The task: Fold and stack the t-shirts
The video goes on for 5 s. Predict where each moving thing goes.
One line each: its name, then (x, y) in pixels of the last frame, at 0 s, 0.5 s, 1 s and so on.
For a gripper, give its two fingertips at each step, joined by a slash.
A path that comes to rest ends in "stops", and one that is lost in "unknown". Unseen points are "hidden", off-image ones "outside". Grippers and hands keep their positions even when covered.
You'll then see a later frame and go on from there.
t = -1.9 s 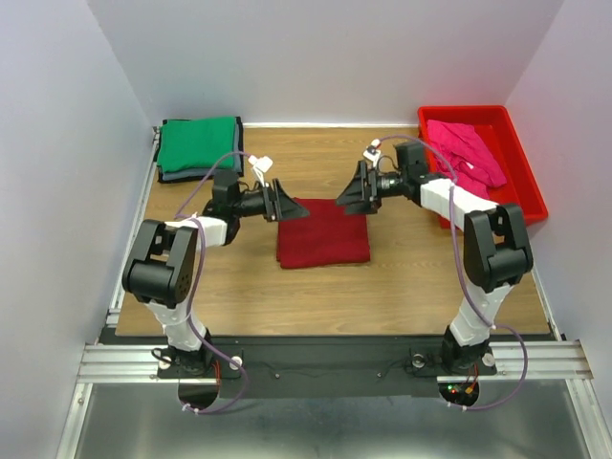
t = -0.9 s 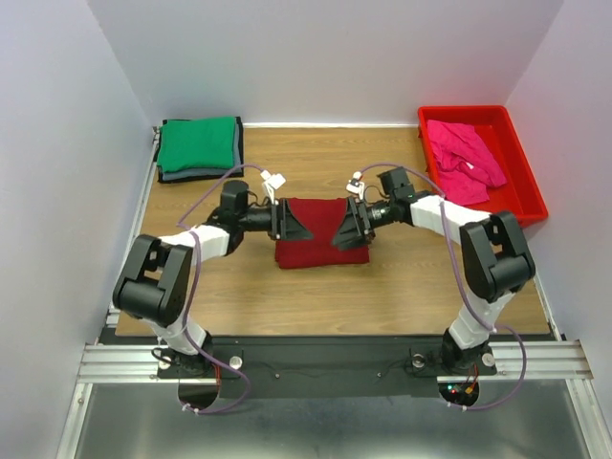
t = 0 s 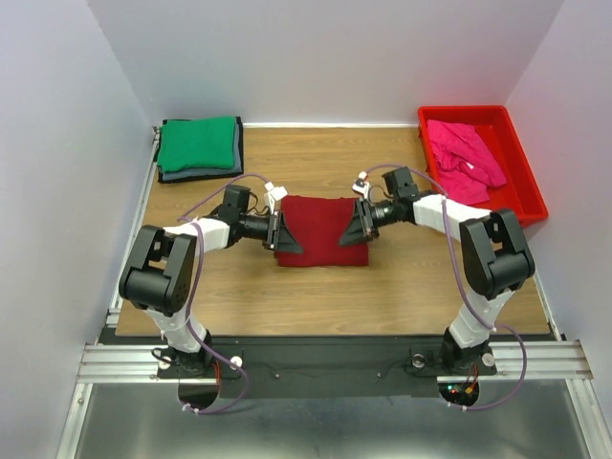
left gripper: (303, 251)/(299, 252) (285, 229)/(279, 232) (247, 202)/(238, 211) (215, 190)/(205, 202) (217, 198)/(207, 208) (240, 212)/(225, 222) (266, 218)/(250, 232) (281, 211)/(273, 230) (288, 209)/(282, 229) (291, 211)/(284, 228) (290, 214)/(286, 224)
right gripper: (338, 242)/(343, 245) (326, 249)/(331, 252) (302, 244)/(308, 247) (276, 249)/(285, 255) (276, 258)/(283, 265) (283, 254)/(288, 260) (288, 245)/(295, 251) (292, 235)/(299, 241) (293, 229)/(300, 235) (292, 223)/(299, 229) (292, 222)/(298, 228)

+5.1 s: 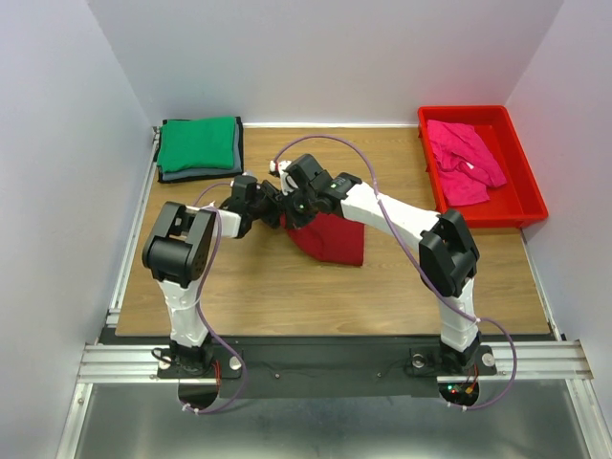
dark red folded t-shirt: (324, 228) (310, 227) (280, 185) (261, 158) (253, 149) (244, 141) (234, 134) (227, 130) (220, 130) (217, 133) (213, 136)
left gripper: (290, 215)/(286, 223) (286, 198)/(283, 203) (268, 155)/(265, 159) (257, 128)/(253, 132) (252, 117)/(248, 121) (246, 109)/(242, 113) (238, 102)/(235, 106) (230, 100)/(226, 104) (218, 102)/(214, 106) (208, 108)/(205, 111) (199, 113)/(195, 117)
right gripper: (292, 222)/(298, 228) (288, 238)/(305, 228) (330, 216)/(350, 208) (340, 214)/(361, 206) (340, 216)/(361, 208) (340, 216)/(361, 208) (340, 216)/(361, 208) (340, 216)/(361, 208) (340, 217)/(361, 209) (338, 219)/(358, 210) (336, 220)/(356, 212)

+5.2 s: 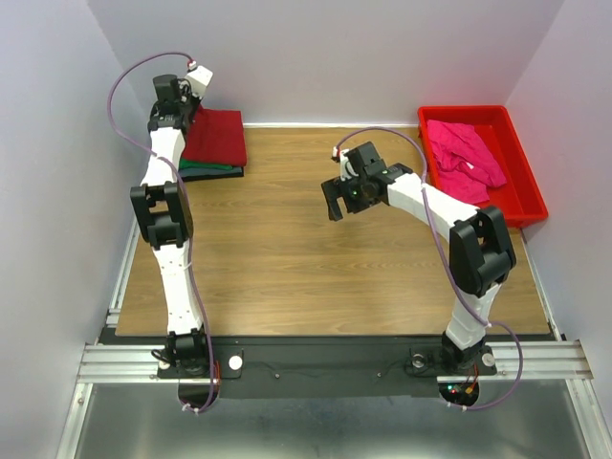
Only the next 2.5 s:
left gripper: (195, 116)/(191, 120) (188, 116)/(183, 120) (183, 119)/(173, 123) (205, 155)/(191, 155) (227, 191)/(208, 186) (240, 212)/(219, 206)
right gripper: (335, 221)/(355, 212) (335, 222)/(355, 213) (339, 222)/(360, 214) (363, 223)/(385, 218) (387, 225)/(411, 222) (402, 226)/(427, 224)

